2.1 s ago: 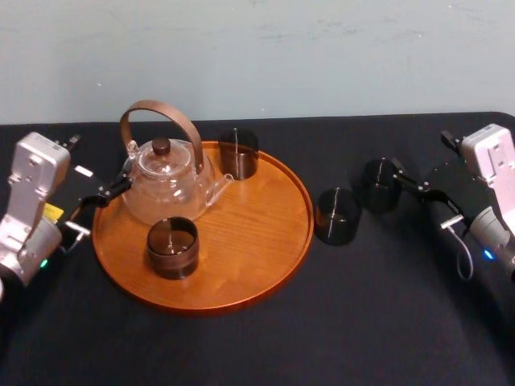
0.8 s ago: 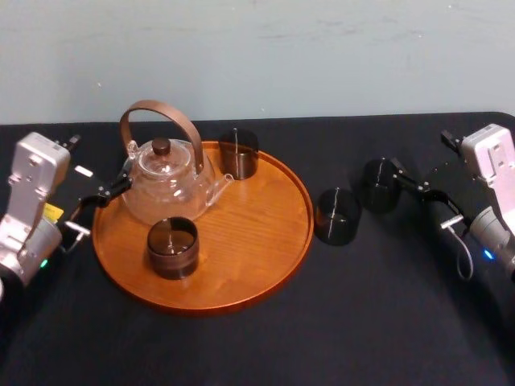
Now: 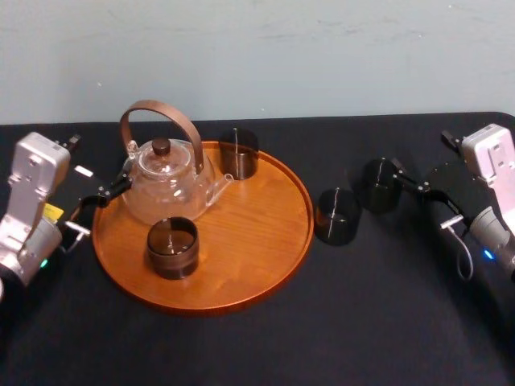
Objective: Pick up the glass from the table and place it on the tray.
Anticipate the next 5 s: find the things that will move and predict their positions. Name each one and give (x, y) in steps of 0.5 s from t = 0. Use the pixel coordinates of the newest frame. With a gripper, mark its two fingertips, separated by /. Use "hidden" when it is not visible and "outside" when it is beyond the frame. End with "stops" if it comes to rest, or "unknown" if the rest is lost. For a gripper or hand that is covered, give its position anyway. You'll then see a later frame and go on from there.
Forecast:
robot's right gripper: (397, 156)/(443, 132) (397, 156)/(443, 132) (398, 151)/(444, 127) (382, 166)/(426, 139) (367, 191)/(408, 162) (358, 209)/(397, 182) (353, 220)/(390, 196) (343, 222)/(379, 199) (337, 223)/(373, 201) (327, 217)/(362, 196) (319, 215)/(354, 194)

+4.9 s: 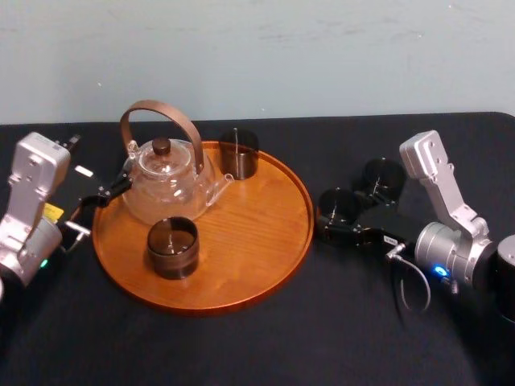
smoky glass cup: (337, 216) (337, 216) (337, 216) (337, 216) (333, 215) (313, 218) (294, 222) (277, 227) (265, 233) (260, 235) (256, 240)
robot's right gripper: (320, 215)/(355, 194) (319, 217)/(353, 196) (319, 216)/(354, 195) (321, 214)/(352, 196) (320, 211)/(351, 192) (310, 209)/(340, 187) (279, 219)/(309, 194) (255, 228)/(285, 202) (245, 234)/(274, 208) (241, 236)/(269, 210) (236, 241)/(264, 216)

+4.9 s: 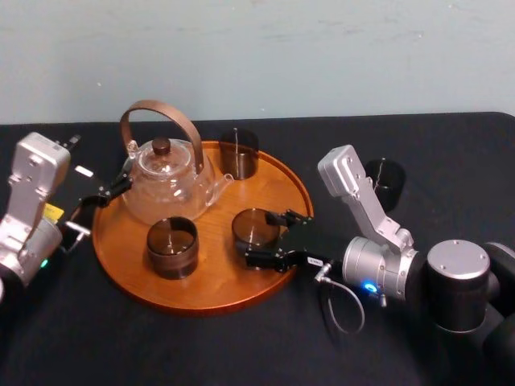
robot's right gripper: (237, 240)/(265, 214) (235, 244)/(263, 219) (234, 244)/(265, 217) (243, 233)/(275, 204) (262, 224)/(295, 192) (298, 222)/(332, 193) (348, 221)/(383, 198) (393, 197)/(431, 182) (405, 183)/(442, 171) (389, 184)/(425, 171) (379, 185)/(414, 171)

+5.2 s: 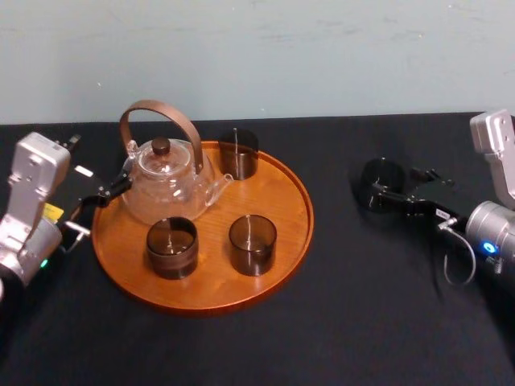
smoky glass cup: (381, 186) (381, 186) (381, 186) (381, 186) (380, 186) (380, 185) (377, 177) (364, 173) (349, 170) (334, 168) (319, 170)
robot's right gripper: (375, 183)/(411, 168) (367, 181)/(403, 167) (363, 182)/(398, 168) (362, 182)/(397, 168) (363, 181)/(396, 168) (364, 181)/(395, 168) (362, 174)/(394, 161) (353, 162)/(384, 147) (334, 162)/(365, 145) (318, 166)/(349, 148) (302, 170)/(332, 150)

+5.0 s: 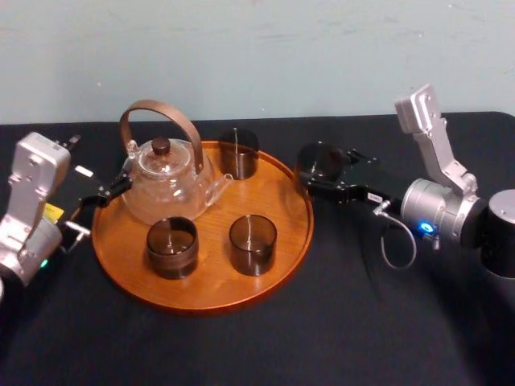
smoky glass cup: (319, 170) (308, 171) (297, 171) (292, 175) (286, 178) (285, 181) (286, 183) (285, 186) (283, 189) stops
robot's right gripper: (302, 170)/(332, 150) (291, 170)/(321, 150) (281, 170)/(310, 150) (272, 174)/(300, 154) (269, 177)/(297, 157) (268, 180)/(296, 161) (269, 181)/(297, 162) (268, 185)/(295, 165) (266, 190)/(294, 170) (265, 190)/(296, 169) (269, 183)/(299, 161)

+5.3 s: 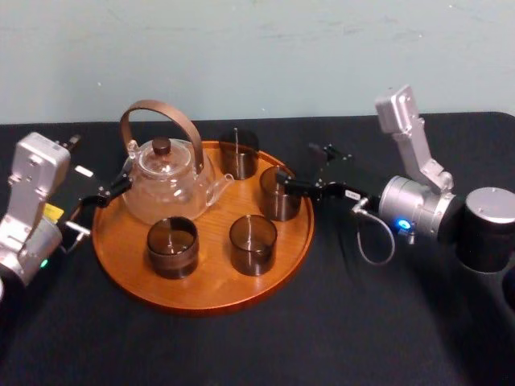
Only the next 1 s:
robot's right gripper: (277, 168)/(308, 145) (325, 140)/(359, 119) (386, 128)/(424, 113)

